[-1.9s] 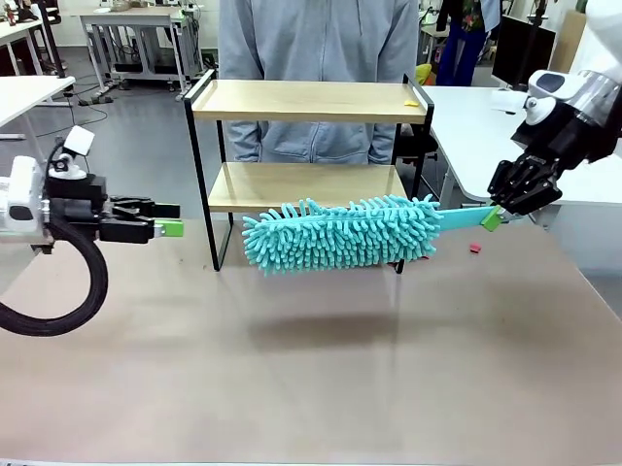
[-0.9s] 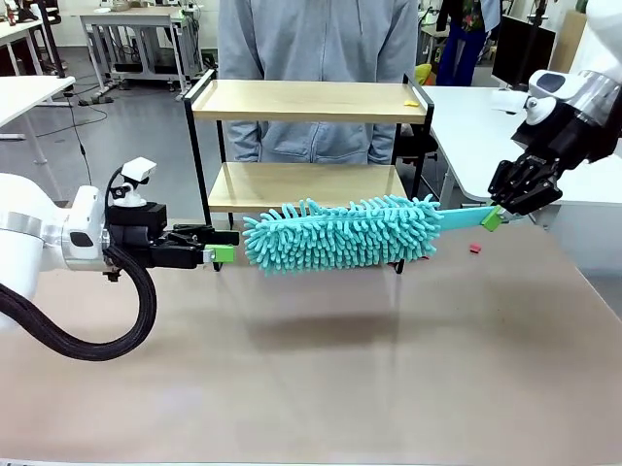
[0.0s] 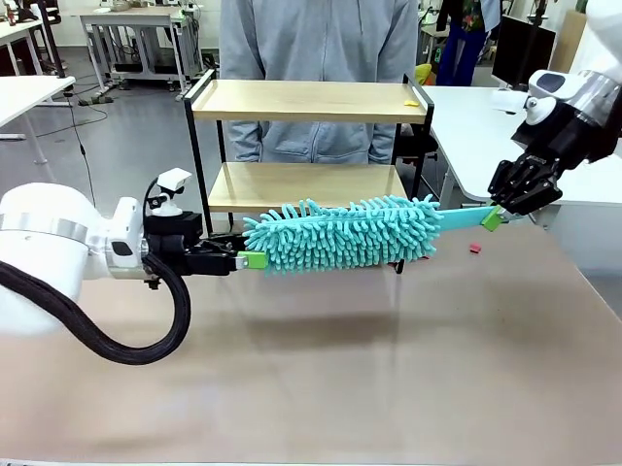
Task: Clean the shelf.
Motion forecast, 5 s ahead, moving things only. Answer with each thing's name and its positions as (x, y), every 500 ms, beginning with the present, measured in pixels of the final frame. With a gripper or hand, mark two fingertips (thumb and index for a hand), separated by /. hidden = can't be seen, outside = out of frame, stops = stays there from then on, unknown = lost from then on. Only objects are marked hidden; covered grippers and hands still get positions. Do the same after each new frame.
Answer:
turquoise microfiber duster: (363, 232) (363, 232) (363, 232) (364, 232) (365, 234) (366, 237) (366, 238) (366, 238) (367, 219) (322, 161) (209, 87)
robot's left gripper: (267, 263)/(273, 246) (297, 260)/(300, 249) (299, 254)/(301, 248) (299, 252)/(300, 249) (300, 254)/(300, 251) (299, 254)/(300, 252) (300, 255)/(300, 252) (300, 255)/(300, 252) (299, 251)/(299, 248) (270, 166)/(271, 164) (162, 81)/(161, 80)
robot's right gripper: (483, 223)/(486, 226) (483, 223)/(487, 226) (483, 223)/(487, 226) (484, 224)/(487, 227) (484, 225)/(487, 228) (482, 219)/(493, 228) (511, 150)/(533, 165) (584, 99)/(606, 109) stops

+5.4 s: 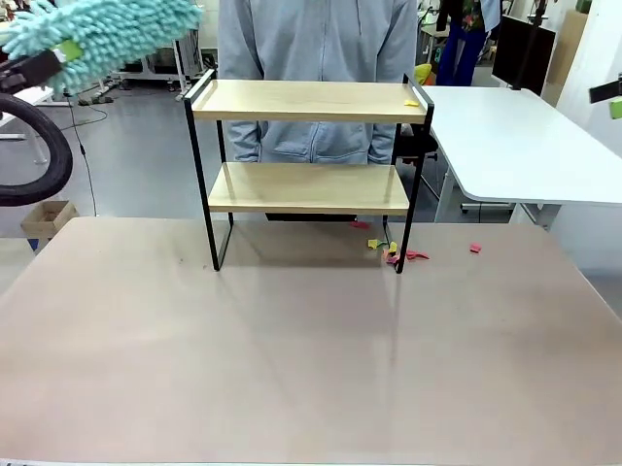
turquoise microfiber duster: (119, 27) (96, 61) (73, 94) (81, 127) (87, 140) (86, 139) (87, 138) (87, 137) (87, 137) (88, 136) (93, 138)
human hand: outside outside outside outside outside outside (116, 111)/(140, 148) (120, 103)/(146, 132) (120, 102)/(147, 132) (121, 100)/(148, 130) (125, 100)/(152, 131)
robot's left gripper: (88, 49)/(83, 49) (68, 86)/(61, 85) (41, 114)/(33, 113) (61, 153)/(53, 152) (64, 159)/(56, 158) (64, 158)/(56, 157) (65, 158)/(57, 157) (65, 157)/(57, 156) (76, 160)/(37, 155) (54, 132)/(17, 135) outside

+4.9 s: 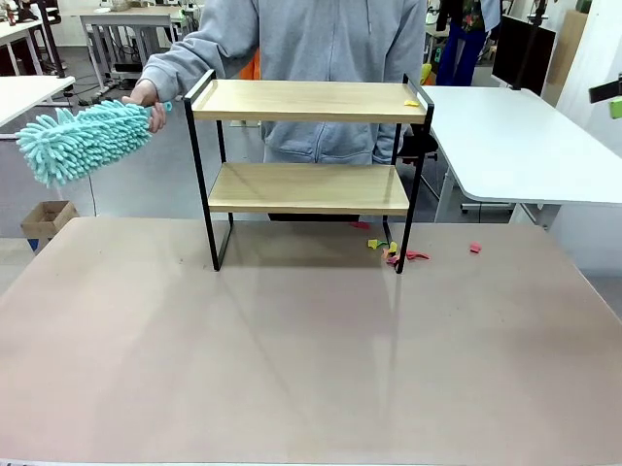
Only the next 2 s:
turquoise microfiber duster: (91, 138) (98, 139) (104, 141) hidden hidden
human hand: (123, 99)/(151, 130) (132, 102)/(158, 133) (138, 105)/(163, 136) outside outside

